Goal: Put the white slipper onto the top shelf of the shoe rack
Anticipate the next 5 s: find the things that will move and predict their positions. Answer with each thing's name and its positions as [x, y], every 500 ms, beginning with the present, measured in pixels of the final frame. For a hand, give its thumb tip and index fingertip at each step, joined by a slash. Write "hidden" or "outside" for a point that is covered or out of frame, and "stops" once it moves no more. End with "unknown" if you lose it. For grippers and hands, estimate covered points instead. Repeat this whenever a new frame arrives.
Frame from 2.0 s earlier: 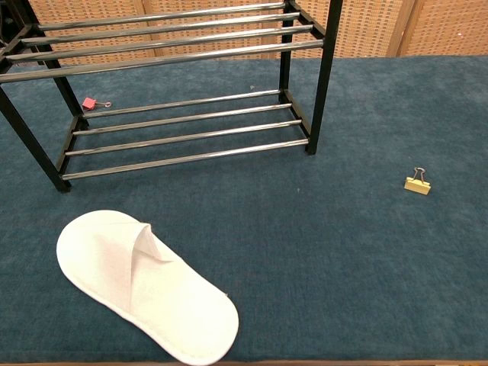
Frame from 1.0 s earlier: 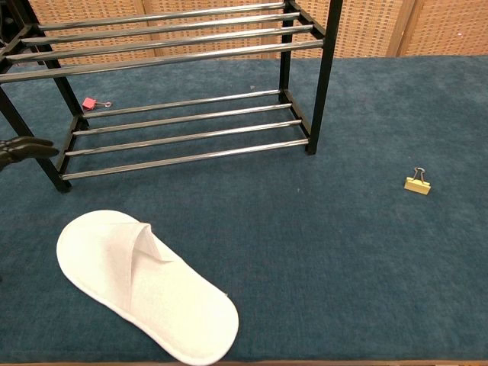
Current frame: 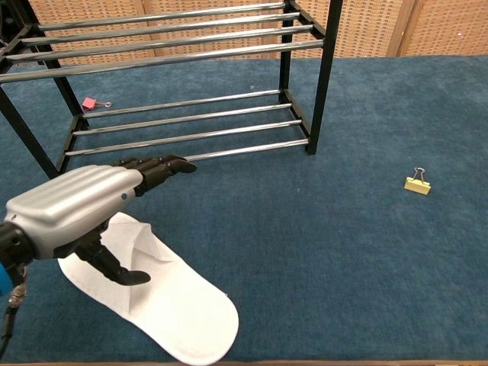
white slipper: [146, 285] [147, 286] [133, 287] [116, 287] [110, 287] [109, 287] [99, 285] [86, 270] [97, 246] [124, 187] [144, 124]
silver and black robot hand: [149, 278]/[196, 168] [142, 274]/[185, 168] [116, 269]/[156, 165] [92, 263]/[133, 162] [100, 254]/[139, 166] [101, 246]/[116, 215] [103, 236]/[113, 224] [102, 220]/[114, 209] [112, 191]/[127, 178] [143, 115]/[161, 103] [159, 46]/[173, 35]

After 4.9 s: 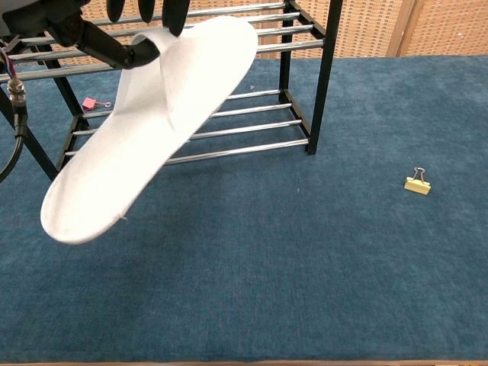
white slipper: [146, 128] [137, 107] [158, 82] [141, 65] [128, 53] [124, 47] stops
silver and black robot hand: [162, 47]/[176, 36] [151, 40]/[162, 32] [152, 21]/[156, 16] [141, 15]/[144, 10] [132, 8]/[135, 3] [124, 2]/[128, 0] [119, 10]/[133, 0] [115, 24]/[145, 0] [118, 27]/[152, 0] [132, 35]/[166, 0] [156, 44]/[191, 0]

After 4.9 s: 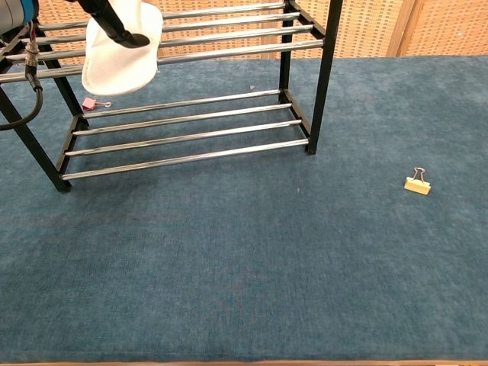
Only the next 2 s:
silver and black robot hand: [149, 41]/[185, 0] [182, 55]/[215, 0] [119, 132]/[169, 50] [68, 194]/[133, 91] outside

